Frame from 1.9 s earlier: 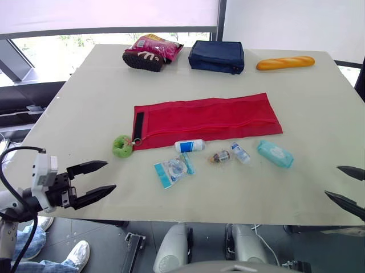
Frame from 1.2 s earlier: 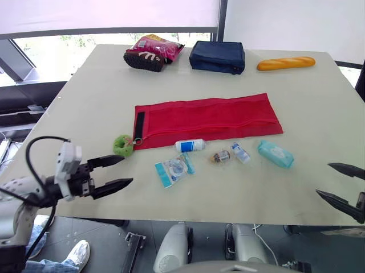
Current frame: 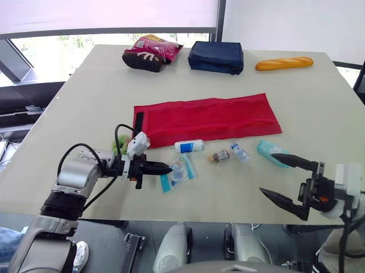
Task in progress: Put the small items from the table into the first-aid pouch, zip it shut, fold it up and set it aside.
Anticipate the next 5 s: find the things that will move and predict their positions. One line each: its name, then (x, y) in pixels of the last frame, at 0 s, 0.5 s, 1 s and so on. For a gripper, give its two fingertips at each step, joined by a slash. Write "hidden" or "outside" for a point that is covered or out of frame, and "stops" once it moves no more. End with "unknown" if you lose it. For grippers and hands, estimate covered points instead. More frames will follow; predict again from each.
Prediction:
red first-aid pouch: (205, 121) (205, 121) (205, 121) (205, 121) (205, 121) (205, 121) (205, 121) (205, 121) (222, 121) (233, 120) (237, 119)
green plush ring zipper pull: (123, 146) (123, 146) hidden hidden hidden (123, 146) (123, 146) (123, 146) (143, 151) (156, 152) (163, 150)
clear packet with blue edges: (177, 173) (204, 138) (208, 142) (213, 146) (219, 149) (230, 152) (259, 142) (261, 142) (233, 129) (213, 131) (204, 134)
large white bandage roll with blue label: (190, 146) (190, 146) (190, 146) (190, 146) (190, 146) (190, 146) (190, 146) (190, 146) (190, 150) (190, 152) (190, 153)
left gripper: (171, 167)/(172, 170) (193, 136)/(195, 138) (198, 139)/(200, 141) (202, 141)/(204, 144) (199, 139)/(203, 144) (165, 116)/(177, 131) (148, 116)/(161, 132) (159, 122)/(165, 133) (180, 126)/(183, 131) (192, 127)/(193, 129) (198, 126)/(198, 128)
right gripper: (270, 155)/(259, 188) (237, 151)/(224, 175) (231, 151)/(221, 167) (225, 150)/(219, 159) (223, 151)/(219, 153) (236, 155)/(233, 156) (264, 146)/(261, 147) (265, 144)/(262, 146) (237, 131)/(234, 134) (216, 132)/(213, 134) (205, 134)/(202, 136)

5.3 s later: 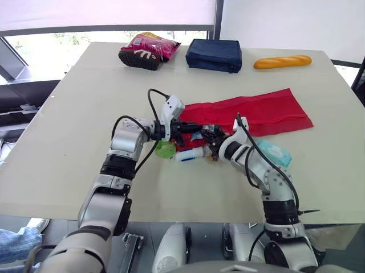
red first-aid pouch: (240, 118) (234, 118) (238, 117) (246, 117) (242, 114) (237, 114) (217, 118) (212, 119) (213, 119) (213, 119) (210, 120)
green plush ring zipper pull: (165, 148) (159, 147) (166, 148) (179, 149) (181, 147) (178, 146) (161, 151) (154, 152) (150, 150) (151, 150) (146, 149)
clear packet with blue edges: (204, 129) (194, 124) (193, 123) hidden (193, 121) (187, 119) (168, 122) (164, 121) hidden hidden hidden
large white bandage roll with blue label: (190, 154) (185, 153) (187, 156) (193, 162) (193, 162) (193, 162) (193, 162) (195, 161) stops
tan bandage roll in clear wrapper: (215, 156) (211, 152) (212, 151) (218, 153) (217, 153) (219, 153) (219, 152) (220, 152) stops
left gripper: (202, 126)/(202, 128) (195, 121)/(196, 124) (198, 122)/(199, 124) (207, 124)/(207, 126) (199, 120)/(199, 123) (193, 119)/(194, 121) (171, 125)/(172, 128) (170, 116)/(172, 128) (186, 109)/(190, 129) (201, 115)/(205, 130) (200, 121)/(202, 128)
right gripper: (202, 129)/(200, 131) (195, 123)/(193, 125) (200, 120)/(198, 123) (210, 121)/(208, 123) (201, 117)/(198, 119) (209, 108)/(207, 111) (252, 124)/(240, 143) (270, 125)/(253, 149) (276, 120)/(257, 145) (276, 119)/(256, 144) (280, 122)/(259, 147)

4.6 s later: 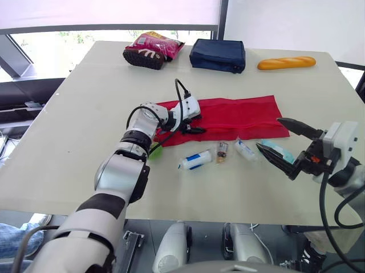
red first-aid pouch: (213, 119) (209, 120) (204, 123) (205, 124) (206, 125) (205, 124) (206, 124) stops
green plush ring zipper pull: (151, 150) (144, 149) (136, 151) (139, 153) (140, 154) (139, 154) (139, 154) (141, 155) (142, 155) stops
large white bandage roll with blue label: (197, 160) (197, 160) (197, 160) (196, 159) (196, 158) (197, 160) (199, 155) (204, 146) (208, 139) (211, 135) (214, 130)
left gripper: (202, 117)/(206, 130) (199, 122)/(201, 128) (193, 128)/(194, 131) (197, 128)/(199, 131) (197, 128)/(199, 130) (196, 127)/(197, 130) (196, 126)/(198, 129) (198, 125)/(199, 127) (199, 123)/(200, 126) (199, 122)/(201, 125) (200, 120)/(202, 123)
right gripper: (277, 118)/(256, 143) (281, 123)/(259, 147) (287, 127)/(267, 152) (255, 134)/(247, 165) (218, 140)/(220, 170) (203, 149)/(206, 166) (205, 151)/(206, 160) (209, 148)/(208, 153) (212, 144)/(209, 147) (213, 138)/(211, 141) (214, 133)/(213, 135)

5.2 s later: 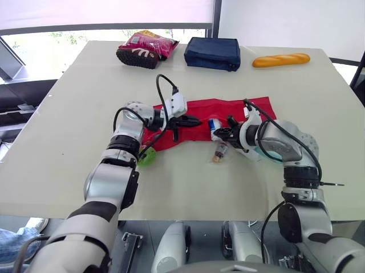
red first-aid pouch: (208, 122) (211, 122) (211, 122) (212, 125) (212, 125) (212, 125) (212, 126) (212, 126) (214, 127) stops
green plush ring zipper pull: (145, 156) (149, 162) (149, 163) (149, 164) (148, 164) (148, 164) (148, 162) (147, 160) (149, 160) stops
large white bandage roll with blue label: (215, 129) (209, 124) (209, 119) (209, 122) (208, 122) (208, 119) (208, 118) stops
left gripper: (200, 120)/(202, 123) (205, 123)/(207, 126) (204, 124)/(205, 126) (204, 127)/(205, 129) (203, 127)/(205, 130) (203, 127)/(204, 129) (203, 127)/(205, 129) (203, 126)/(205, 128) (204, 124)/(205, 126) stops
right gripper: (215, 131)/(213, 133) (209, 127)/(207, 129) (207, 123)/(206, 126) (208, 129)/(206, 131) (214, 133)/(212, 136) (211, 126)/(209, 129) (231, 127)/(228, 131) (297, 144)/(286, 159) (325, 164)/(306, 191) (290, 159)/(276, 179) (272, 160)/(266, 169)

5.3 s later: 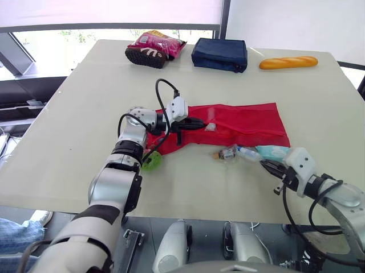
red first-aid pouch: (216, 126) (216, 126) (216, 126) (216, 126) (217, 126) (220, 126) (221, 126) (227, 128) (225, 129) (221, 128) (219, 127)
green plush ring zipper pull: (151, 160) (151, 160) (151, 160) (151, 160) (152, 160) (154, 160) (159, 164) (161, 164) (158, 159) (153, 156) (152, 154)
small white bandage roll with blue print: (249, 154) (256, 161) (253, 162) (250, 156) (241, 143) (229, 135) (223, 119) (226, 121) (223, 123) (218, 122) (217, 121)
left gripper: (205, 123)/(207, 125) (205, 124)/(207, 126) (205, 124)/(207, 126) (206, 124)/(207, 126) (207, 123)/(209, 125) (209, 123)/(211, 126) (213, 125)/(215, 127) (214, 126)/(216, 129) (213, 125)/(214, 128) (209, 124)/(211, 127) (208, 122)/(209, 125)
right gripper: (262, 160)/(259, 162) (267, 161)/(257, 176) (261, 162)/(255, 171) (257, 157)/(253, 162) (248, 145)/(245, 149) (233, 135)/(230, 138) (225, 122)/(222, 125) (226, 121)/(221, 126) (231, 129)/(218, 144) (258, 136)/(241, 157) (266, 139)/(252, 164)

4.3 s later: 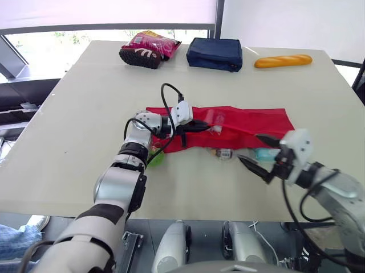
red first-aid pouch: (221, 129) (220, 127) (219, 126) (216, 125) (214, 124) (215, 124) (216, 125) (218, 125) (219, 126) (218, 127) (213, 130)
green plush ring zipper pull: (153, 156) (152, 155) (151, 153) (150, 151) (148, 149) (148, 149) (151, 151) (159, 163) (165, 171) (168, 176) (165, 179)
large white bandage roll with blue label: (209, 120) (208, 119) (207, 118) (206, 116) (205, 115) (205, 116) (207, 117) (208, 117) (207, 118) (205, 120) (200, 123)
small white bandage roll with blue print: (218, 123) (217, 122) (216, 121) (215, 119) (214, 118) (214, 118) (217, 120) (218, 118) (218, 117) (215, 119) (211, 121)
tan bandage roll in clear wrapper: (221, 152) (222, 152) (223, 152) (223, 152) (224, 152) (226, 150) (234, 139) (229, 129) (226, 122) (225, 122) (222, 122)
left gripper: (209, 125)/(211, 127) (208, 123)/(210, 125) (207, 121)/(208, 123) (205, 119)/(207, 122) (204, 118)/(206, 121) (204, 119)/(206, 122) (208, 125)/(210, 127) (213, 125)/(214, 127) (215, 125)/(216, 128) (213, 126)/(215, 129) (208, 129)/(209, 133)
right gripper: (255, 135)/(237, 155) (263, 138)/(248, 162) (272, 141)/(259, 168) (255, 143)/(246, 170) (227, 145)/(221, 166) (232, 149)/(228, 160) (239, 143)/(235, 147) (232, 131)/(229, 134) (231, 126)/(224, 131) (235, 129)/(221, 138) (255, 132)/(235, 147)

